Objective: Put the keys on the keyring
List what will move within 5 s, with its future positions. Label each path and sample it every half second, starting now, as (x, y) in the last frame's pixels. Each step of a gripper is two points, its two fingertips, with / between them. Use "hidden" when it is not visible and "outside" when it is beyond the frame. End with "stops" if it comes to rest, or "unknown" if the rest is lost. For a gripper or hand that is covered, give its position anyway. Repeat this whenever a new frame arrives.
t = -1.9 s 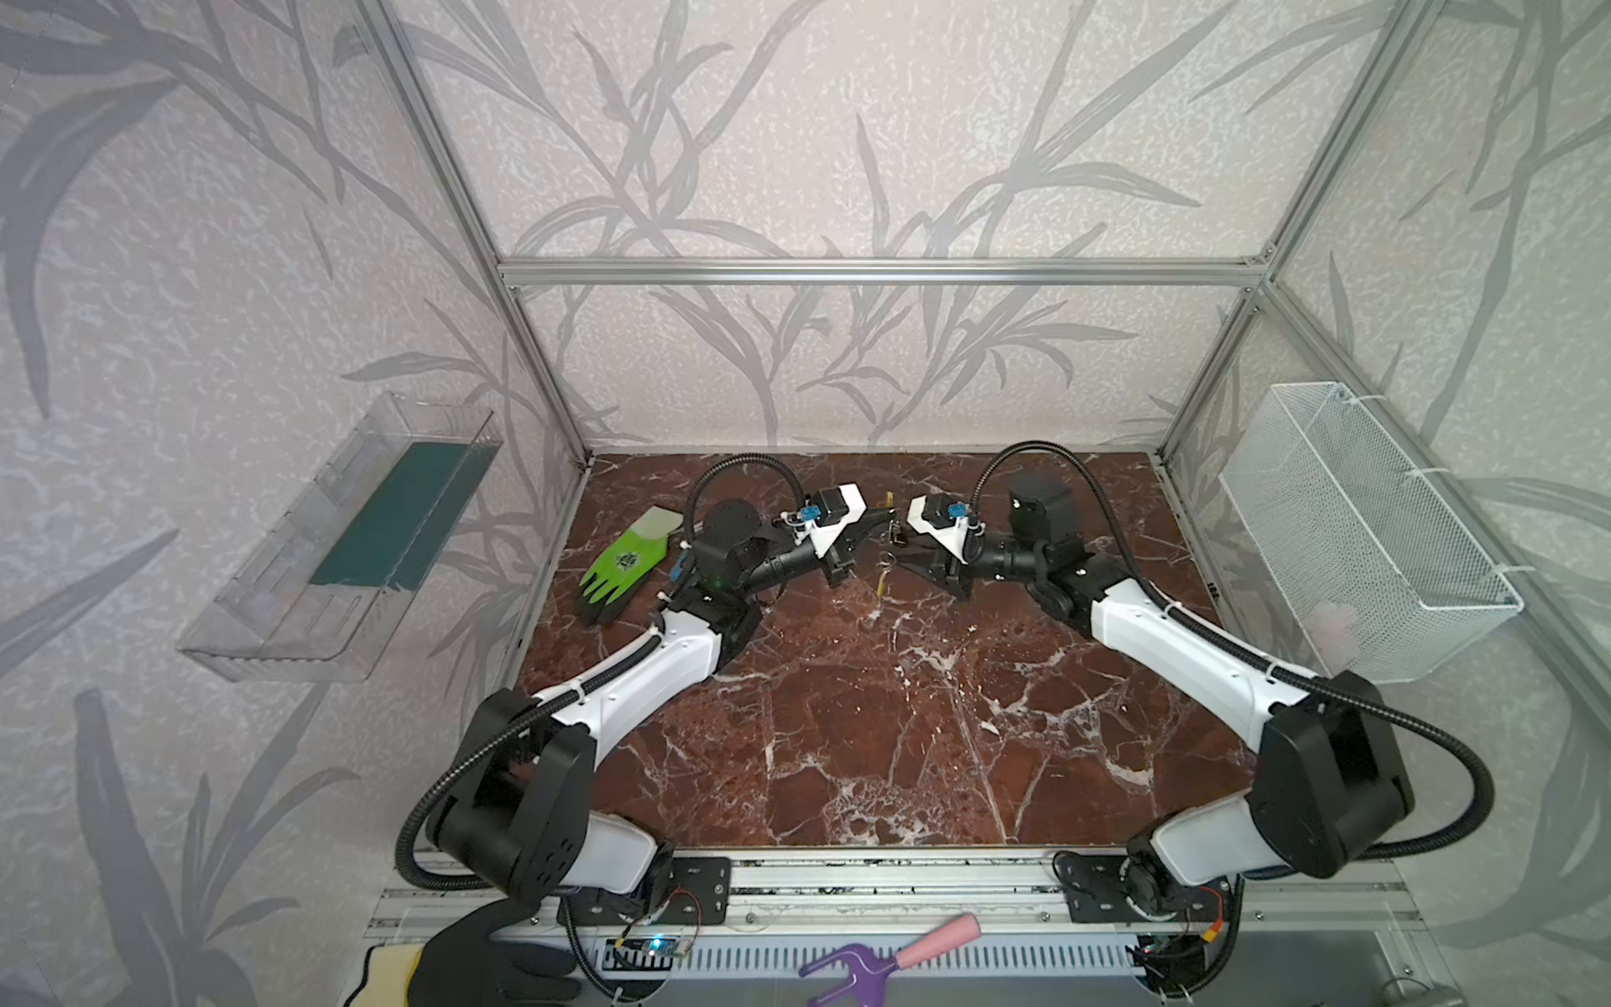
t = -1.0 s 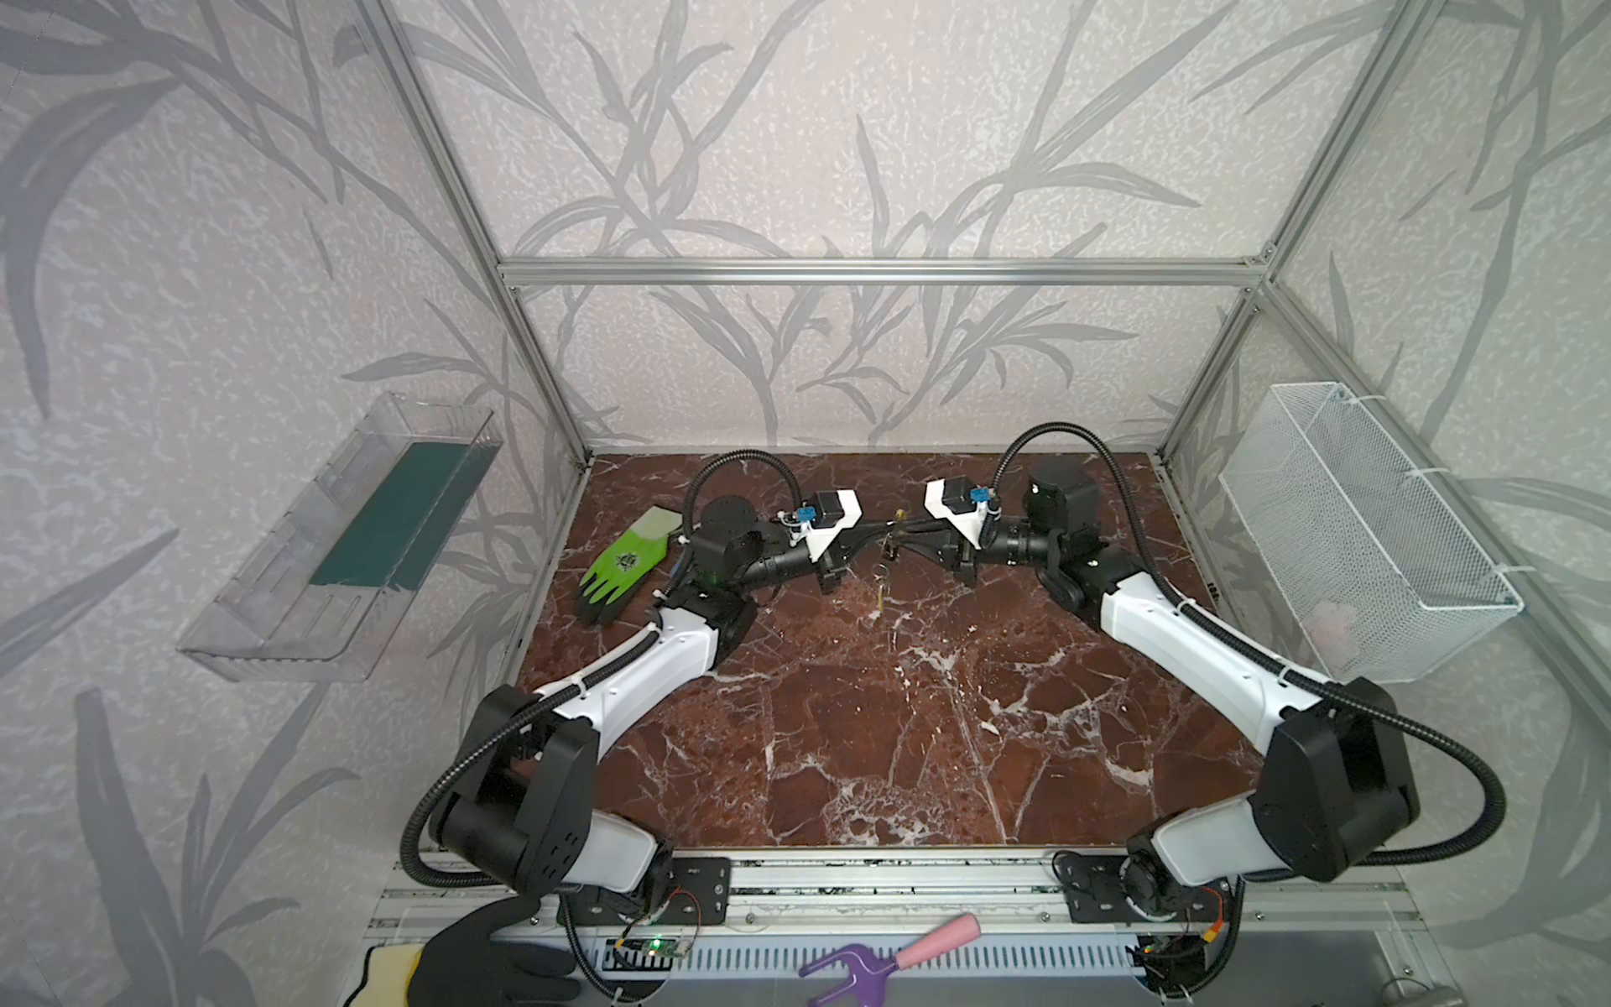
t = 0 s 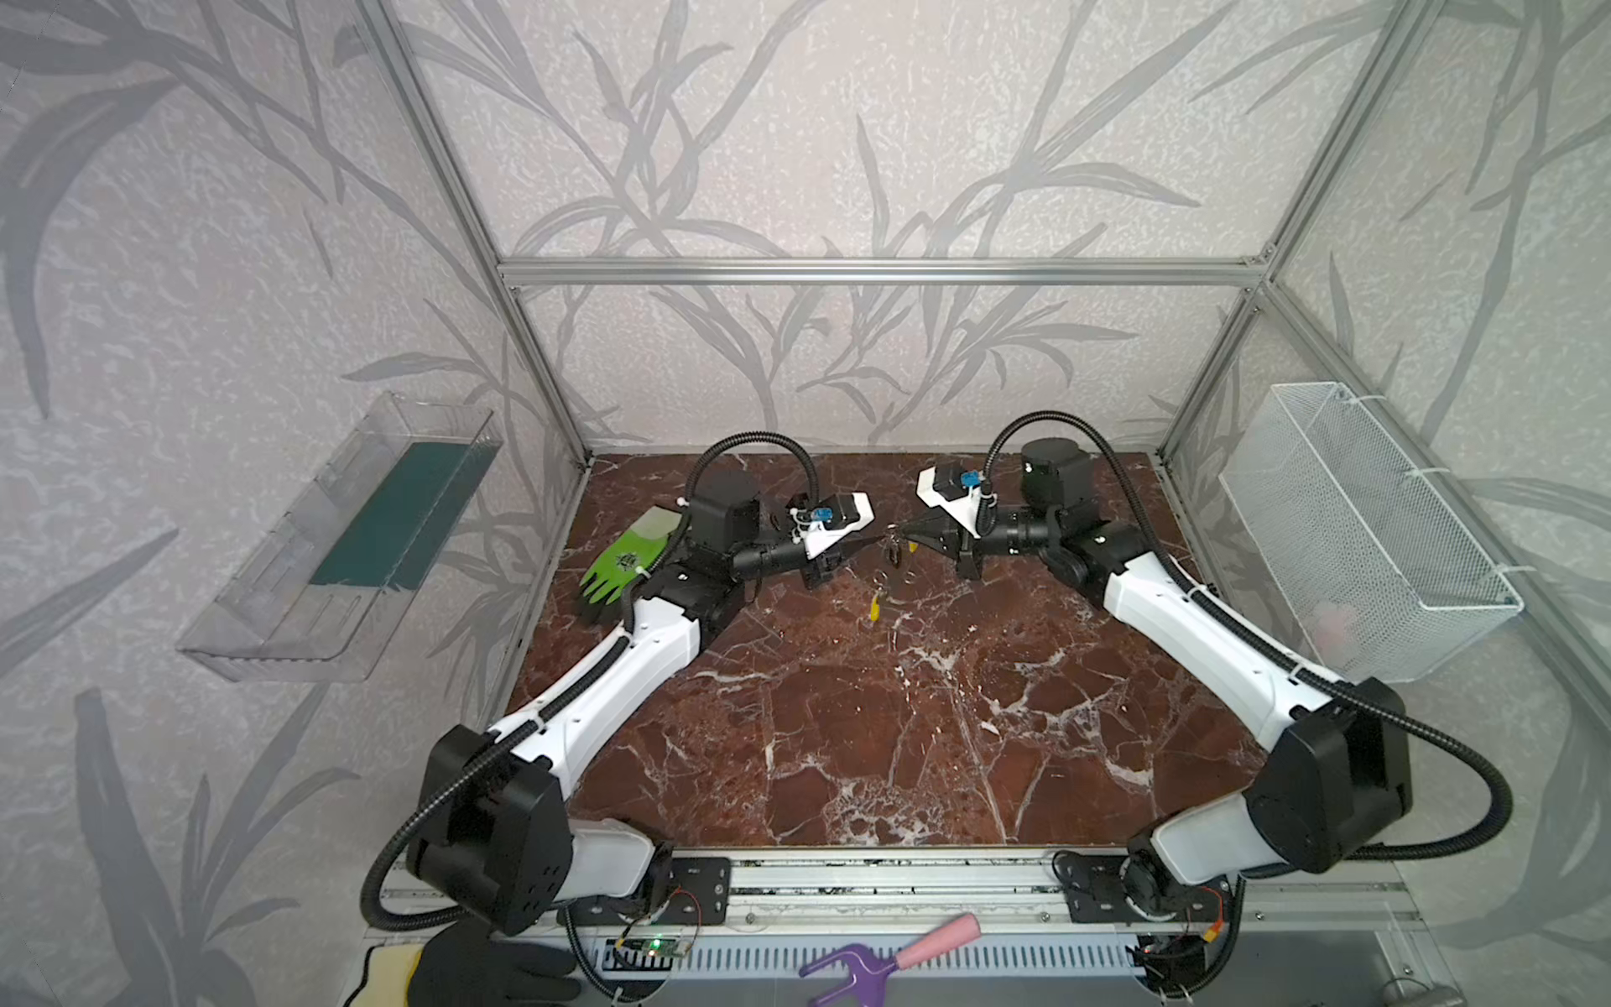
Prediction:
key with yellow tag: (873, 609) (866, 602) (871, 604) (876, 599) (876, 598) (882, 580) (902, 587) (903, 583) (920, 591) (915, 600) (903, 595)

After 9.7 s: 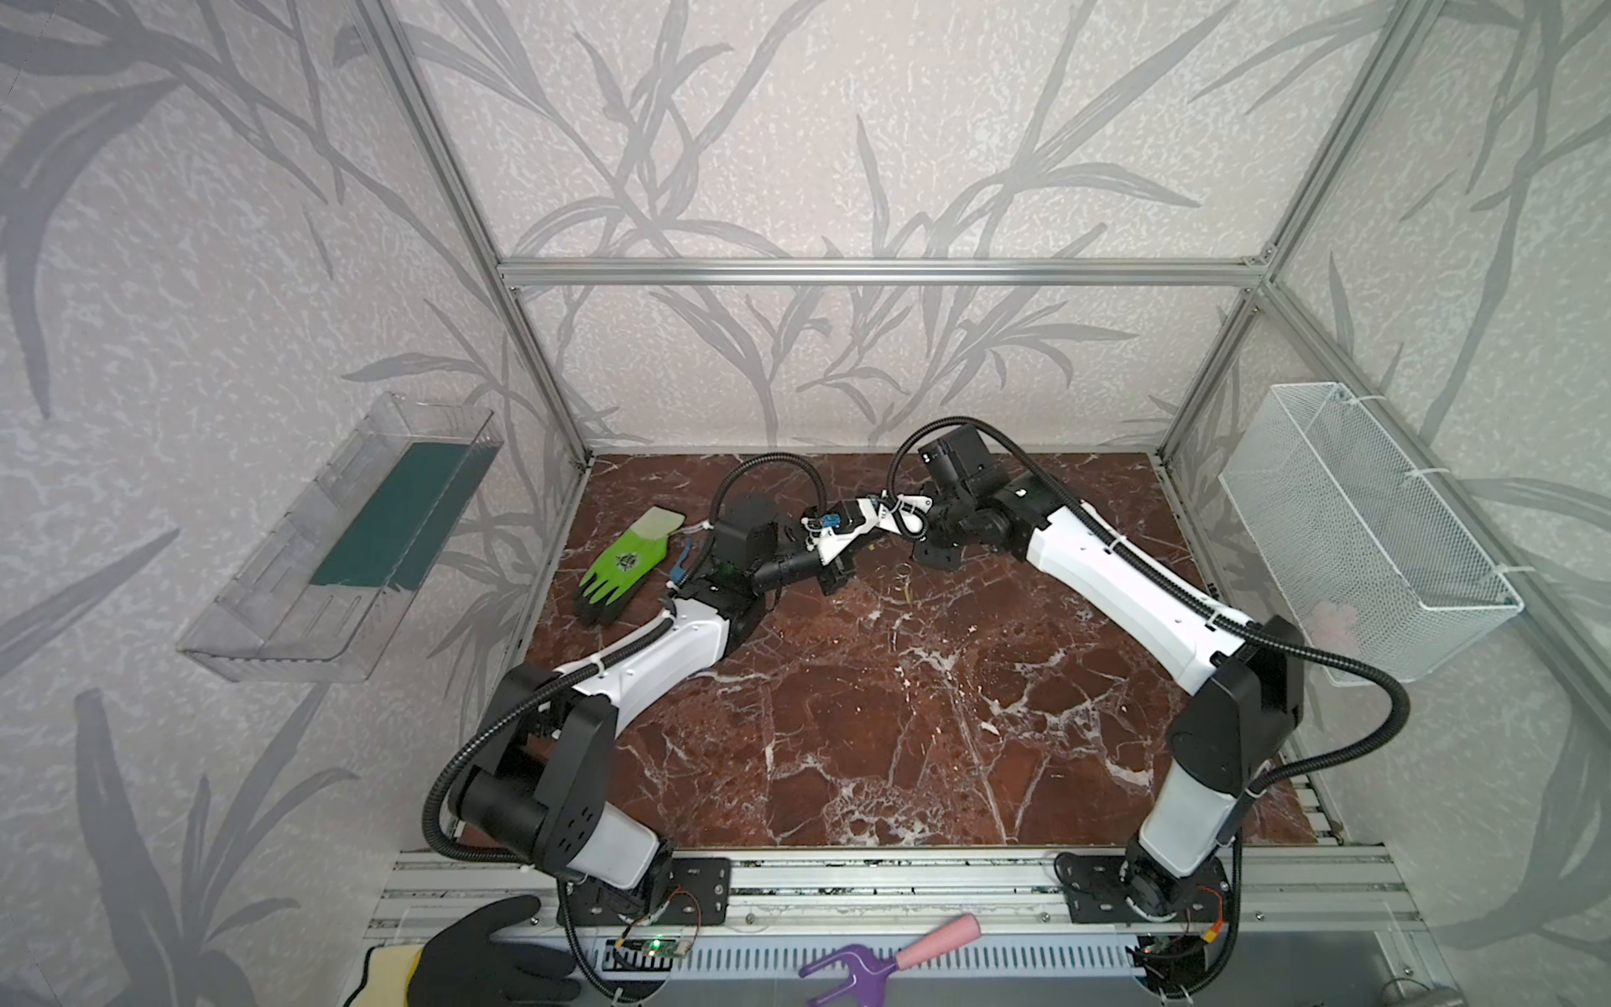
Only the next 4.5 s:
large metal keyring with yellow sleeve: (878, 536) (882, 536) (885, 536) (883, 539) (854, 541) (829, 581) (850, 628) (872, 627) stops
key with yellow tag: (904, 582) hidden hidden hidden hidden hidden (886, 644) (912, 627) stops
key with black head: hidden hidden hidden hidden hidden hidden (889, 604) (917, 604) (934, 599) (934, 599)
left gripper: (876, 531)/(876, 539) (879, 531)/(879, 539) (882, 531)/(882, 539) (876, 535)/(878, 542) (841, 534)/(844, 543) (805, 538)/(810, 548) (803, 546)/(810, 558) (802, 551)/(810, 563) (761, 578)/(775, 589) (697, 612)/(725, 619)
right gripper: (894, 531)/(894, 539) (894, 533)/(894, 540) (896, 534)/(896, 541) (895, 538)/(895, 546) (866, 548)/(866, 556) (855, 574)/(856, 581) (889, 600)/(891, 608) (918, 600)/(922, 612) (964, 603)/(971, 622) (1019, 622)/(1024, 642)

